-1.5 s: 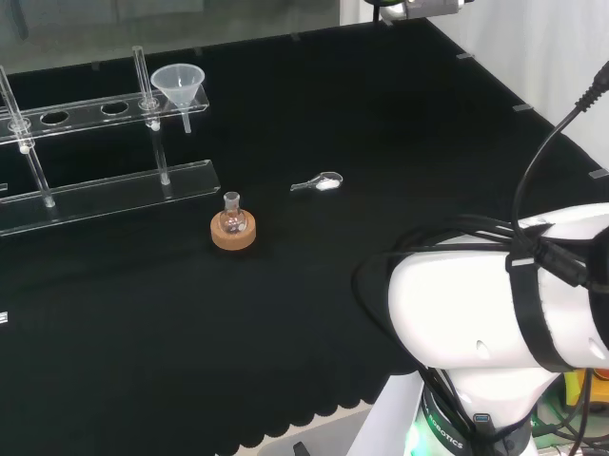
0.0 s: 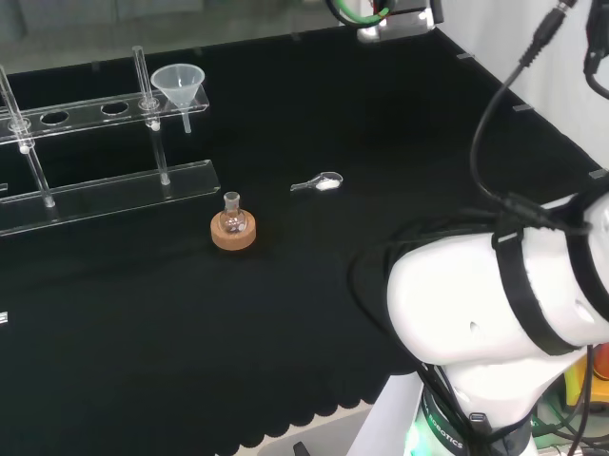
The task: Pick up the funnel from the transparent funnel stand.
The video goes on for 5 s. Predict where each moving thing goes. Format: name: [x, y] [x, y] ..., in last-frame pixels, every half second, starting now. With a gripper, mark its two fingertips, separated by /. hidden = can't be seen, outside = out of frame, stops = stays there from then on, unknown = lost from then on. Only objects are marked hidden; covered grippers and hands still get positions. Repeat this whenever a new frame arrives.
robot gripper: outside [247, 13]/[285, 8] [226, 17]/[267, 13] [202, 27]/[246, 22] [188, 40]/[232, 32] [170, 56]/[215, 46] [153, 74]/[198, 62] [147, 85]/[191, 72] [147, 93]/[189, 78] [149, 102]/[188, 84] [155, 104]/[189, 85]

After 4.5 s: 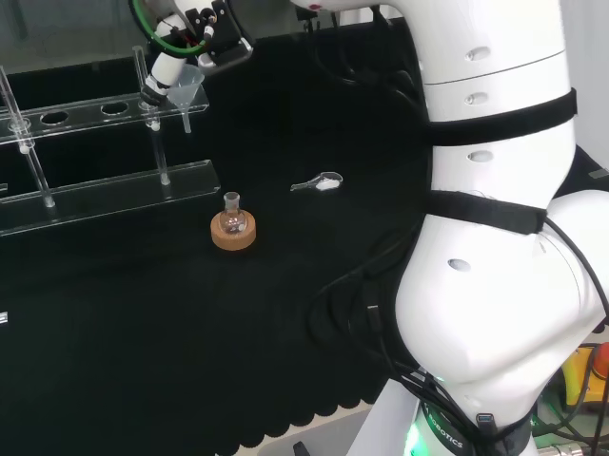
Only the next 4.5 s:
translucent plastic funnel: [179, 87] [179, 87] [179, 87] [178, 88] [177, 89] [180, 89] [183, 71] [185, 57] [195, 54] [206, 52]
robot gripper: [149, 102]/[188, 84] [155, 104]/[189, 85] [160, 105]/[188, 85] [162, 107]/[184, 89] [165, 107]/[178, 93] [170, 106]/[180, 93] [169, 89]/[183, 76] [171, 78]/[185, 62] [178, 76]/[194, 59] [187, 74]/[204, 57]

